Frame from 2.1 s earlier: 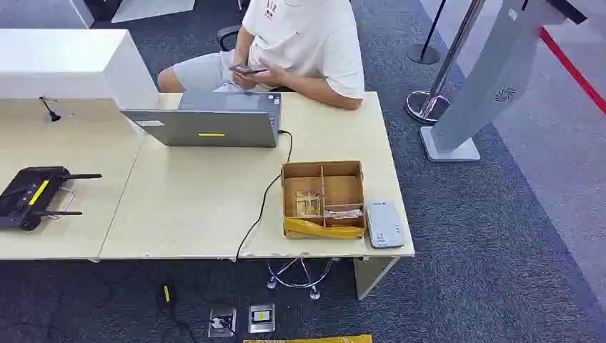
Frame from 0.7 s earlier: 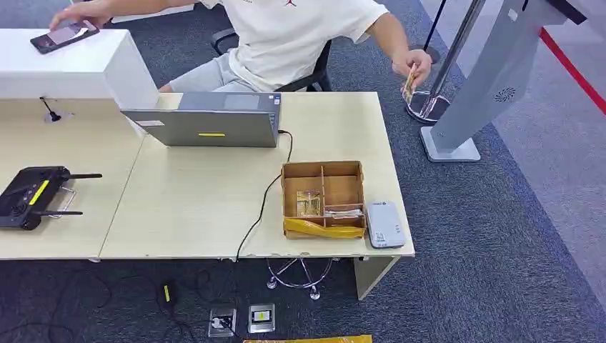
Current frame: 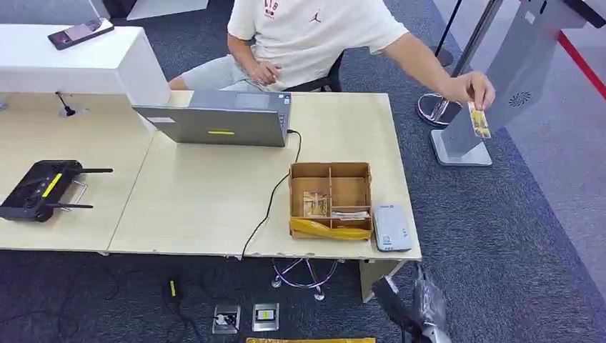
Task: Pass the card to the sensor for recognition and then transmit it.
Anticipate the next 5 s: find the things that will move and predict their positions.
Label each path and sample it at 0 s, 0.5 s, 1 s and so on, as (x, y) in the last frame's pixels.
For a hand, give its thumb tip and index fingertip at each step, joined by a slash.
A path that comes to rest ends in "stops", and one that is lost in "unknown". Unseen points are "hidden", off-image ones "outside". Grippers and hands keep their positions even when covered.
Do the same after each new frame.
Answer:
yellow printed card: (479, 119) (450, 109) (448, 103) (426, 108) (400, 115) (385, 133) (388, 128) (395, 140) (394, 160) (393, 205) (385, 244)
human hand on the left: (280, 67)/(278, 76) (285, 73)/(283, 84) (288, 77)/(286, 87) (289, 77)/(286, 87) (289, 77)/(286, 87) (286, 78)/(284, 88) (287, 78)/(284, 88) (285, 80)/(283, 89) (281, 81)/(277, 90) stops
human hand on the right: (470, 101)/(479, 105) (443, 95)/(451, 96) (439, 89)/(447, 90) (410, 94)/(419, 93) (383, 103)/(392, 102) (368, 122)/(377, 124) (368, 120)/(377, 126) (360, 120)/(366, 129) (369, 146)/(376, 152) (366, 146)/(374, 149) (359, 149)/(364, 158)
five-fingered robot hand: (388, 282)/(419, 263) (460, 200)/(530, 171) (472, 172)/(547, 134) (441, 146)/(501, 91) (394, 135)/(431, 70) (381, 142)/(409, 84) (385, 137)/(393, 119) (389, 147)/(394, 129) (387, 167)/(392, 149) (385, 210)/(390, 192) (377, 250)/(383, 233)

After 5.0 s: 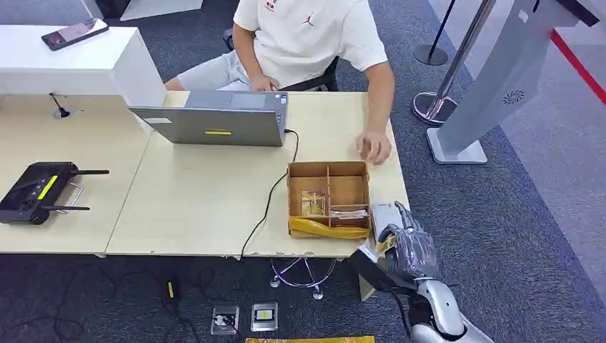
yellow printed card: (385, 244) (382, 252) (401, 229) (419, 206) (414, 207) (399, 218) (395, 224) (397, 219) (401, 184) (389, 155) (373, 146)
human hand on the right: (359, 149)/(364, 158) (335, 160)/(354, 165) (327, 163)/(347, 165) (310, 147)/(309, 152) (307, 145)/(301, 151) (307, 145)/(301, 152) (307, 145)/(301, 152) (315, 139)/(322, 144) (370, 120)/(373, 143) (382, 149)/(372, 153) (365, 146)/(361, 152)
five-fingered robot hand: (377, 250)/(383, 233) (374, 257)/(379, 241) (392, 234)/(397, 219) (410, 212)/(415, 197) (405, 214)/(410, 198) (390, 223)/(396, 208) (387, 227)/(394, 214) (389, 224)/(395, 208) (392, 190)/(398, 174) (383, 162)/(390, 143) (367, 155)/(372, 135)

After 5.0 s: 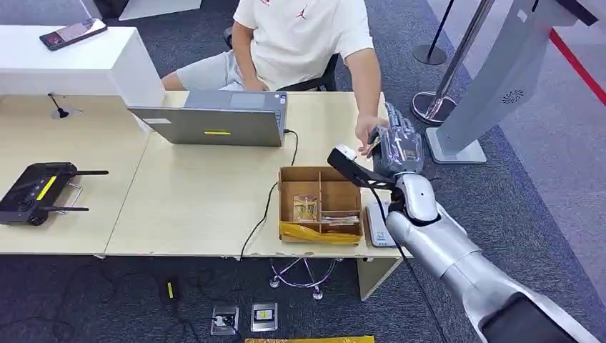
yellow printed card: (373, 146) (359, 149) (345, 153) (339, 154) stops
human hand on the right: (365, 146)/(361, 152) (355, 149)/(356, 155) (346, 152)/(350, 159) stops
five-fingered robot hand: (367, 155)/(372, 135) (357, 170)/(373, 138) (347, 185)/(375, 141) (346, 210)/(381, 158) (348, 225)/(379, 171) (332, 237)/(354, 181) (327, 238)/(348, 186) (326, 237)/(347, 189) (330, 235)/(353, 189) (333, 231)/(352, 194) (336, 227)/(350, 200)

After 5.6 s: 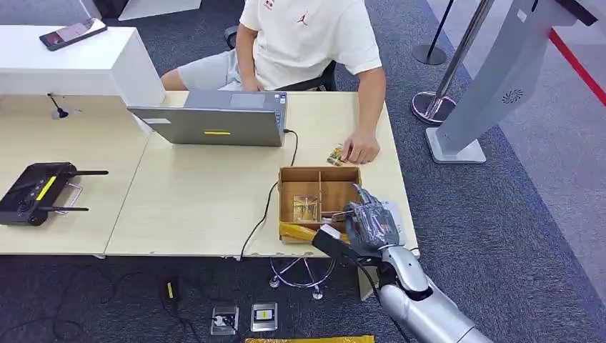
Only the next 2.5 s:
printed card: (344, 214) (345, 213) (354, 189) (355, 165) (353, 144) (352, 126)
human hand on the right: (343, 154)/(350, 160) (343, 154)/(350, 160) (343, 153)/(351, 159) (343, 144)/(350, 153) (343, 134)/(347, 146) (344, 126)/(346, 140)
five-fingered robot hand: (339, 223)/(347, 208) (341, 222)/(349, 206) (349, 197)/(355, 178) (350, 174)/(356, 154) (349, 152)/(356, 133) (347, 135)/(355, 117)

